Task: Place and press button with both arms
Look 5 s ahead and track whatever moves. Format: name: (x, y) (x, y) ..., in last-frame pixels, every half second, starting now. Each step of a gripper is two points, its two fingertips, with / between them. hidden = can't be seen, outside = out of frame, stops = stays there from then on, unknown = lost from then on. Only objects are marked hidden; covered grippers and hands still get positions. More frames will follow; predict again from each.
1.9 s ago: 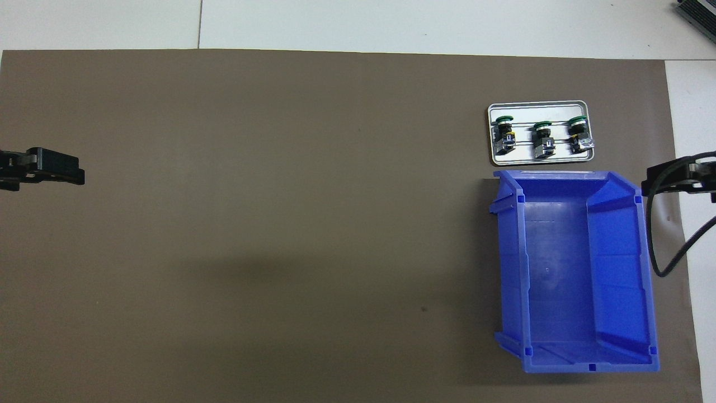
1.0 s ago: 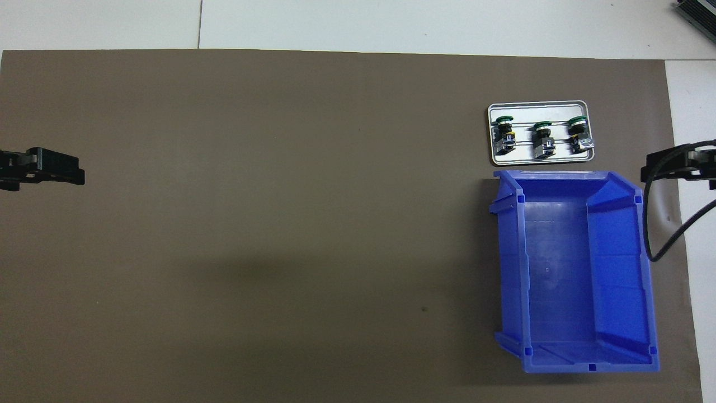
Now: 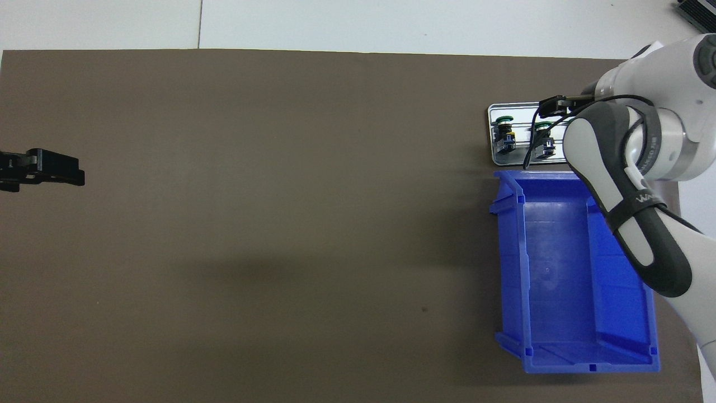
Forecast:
green push button: (544, 140) (544, 140) (545, 138) (554, 121) (557, 99) (465, 118) hidden hidden hidden (282, 224) (277, 227)
robot's right gripper: (586, 113)/(544, 113) (571, 140)/(534, 141) (556, 140)/(536, 141) (558, 126)/(545, 125) (568, 100)/(556, 89) (463, 128)/(457, 112) (373, 176)/(371, 160) (307, 211)/(306, 197) (290, 219)/(291, 205) (282, 231)/(282, 217) (278, 242)/(274, 209)

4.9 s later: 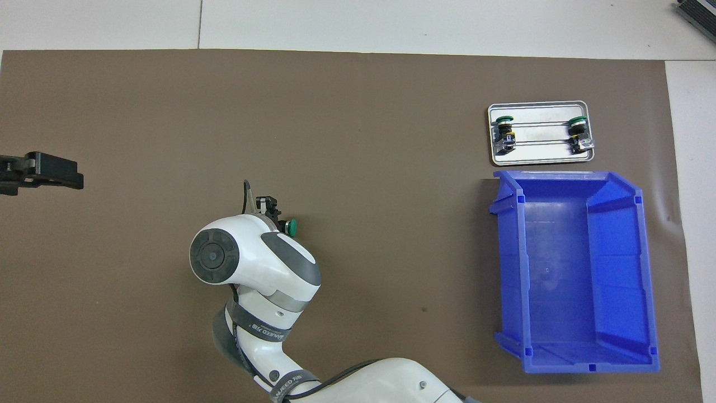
robot's left gripper: (75, 181)/(13, 187) (76, 185)/(13, 191) (91, 185)/(33, 180) (112, 190)/(71, 151) (125, 199)/(111, 149) (155, 213)/(153, 177) (221, 214)/(218, 179) (257, 221)/(251, 183) (270, 234)/(265, 193) (284, 247)/(278, 208) (294, 246)/(288, 209)
robot's right gripper: (280, 240)/(278, 214) (304, 206)/(292, 161) (437, 149)/(405, 106) (595, 136)/(546, 105) (712, 166)/(649, 146) outside/(650, 181) (710, 189)/(643, 184) (697, 195)/(631, 192) stops

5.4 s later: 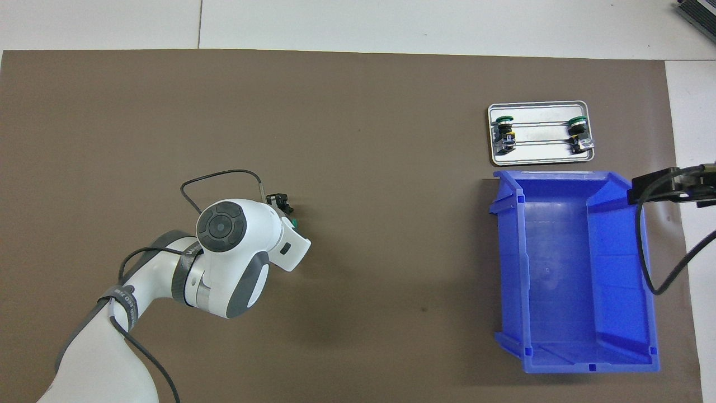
green push button: (277, 227) (279, 225) (279, 226) hidden hidden (278, 213) (267, 207) (244, 201) (224, 199) (223, 202) (236, 204)
robot's left gripper: (294, 246)/(289, 210) (294, 239)/(292, 214) (294, 233)/(293, 224) (292, 230)/(292, 229) (291, 222)/(291, 222) (289, 213)/(288, 212) (282, 205)/(282, 205) (266, 198)/(266, 197) (244, 195)/(244, 195) (244, 202)/(244, 202) (265, 196)/(265, 196)

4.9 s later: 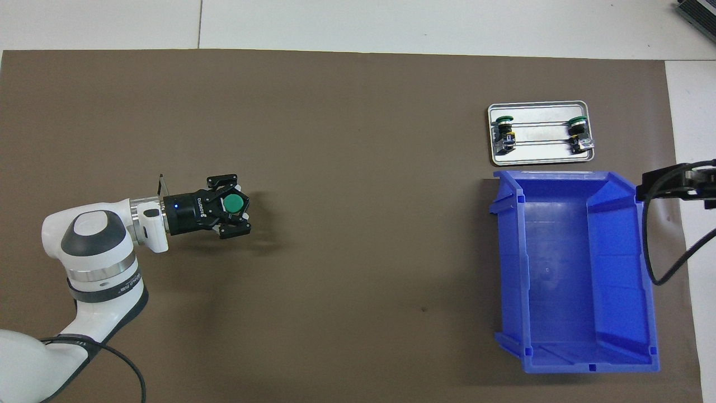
green push button: (234, 204) (245, 205) (256, 206) (268, 207) (270, 206) (272, 204) (272, 204) (269, 210) (267, 210) stops
robot's left gripper: (258, 198)/(258, 197) (282, 196)/(282, 196) (292, 198)/(292, 198) (291, 199)/(291, 199) (292, 207)/(287, 197) (292, 210)/(286, 195) (292, 211)/(285, 194) (290, 213)/(285, 198) (282, 218)/(276, 203) (283, 226)/(273, 199) (279, 234)/(267, 199)

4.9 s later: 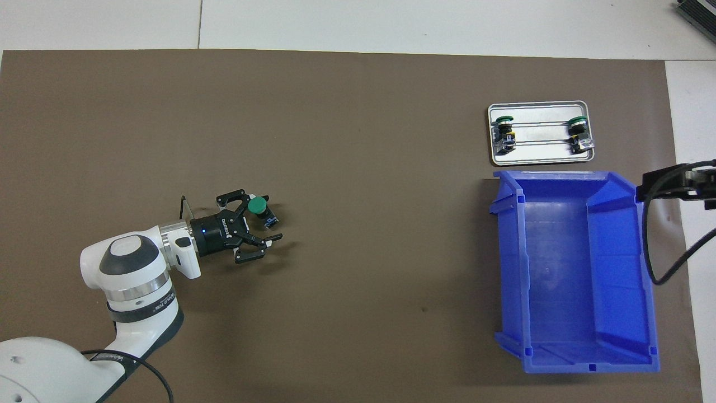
robot's left gripper: (279, 231)/(267, 197) (280, 236)/(267, 201) (276, 240)/(264, 206) (240, 247)/(230, 212) (172, 231)/(168, 193) (145, 215)/(128, 191) (201, 211)/(194, 210) (236, 207)/(235, 207) (252, 210)/(252, 210) (260, 211)/(260, 211) (263, 211)/(263, 211)

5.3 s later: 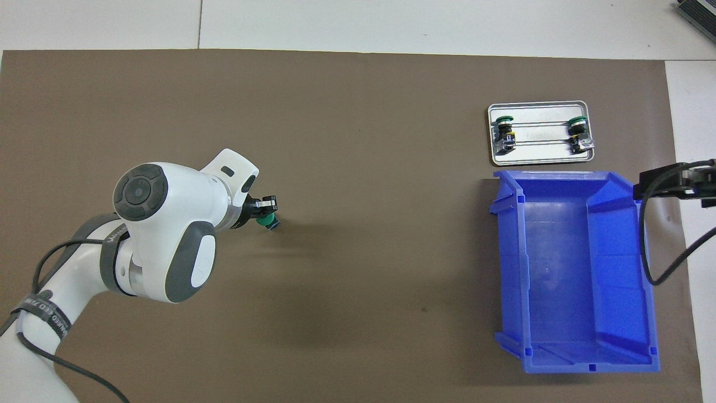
robot's left gripper: (263, 210)/(263, 210) (267, 209)/(259, 211) (256, 201)/(227, 208) (165, 185)/(122, 191) (107, 200)/(51, 199) (88, 207)/(30, 210) (89, 207)/(31, 209) (98, 198)/(41, 200) (99, 168)/(41, 168) (118, 168)/(62, 168) (115, 170)/(58, 169)
robot's right gripper: (704, 200)/(639, 193) (704, 200)/(639, 193) (704, 200)/(639, 193) (680, 179)/(617, 176) (495, 175)/(441, 163) (332, 203)/(291, 182) (283, 217)/(244, 198) (282, 221)/(251, 207) (276, 222)/(259, 214) (286, 201)/(269, 193) (405, 139)/(384, 131)

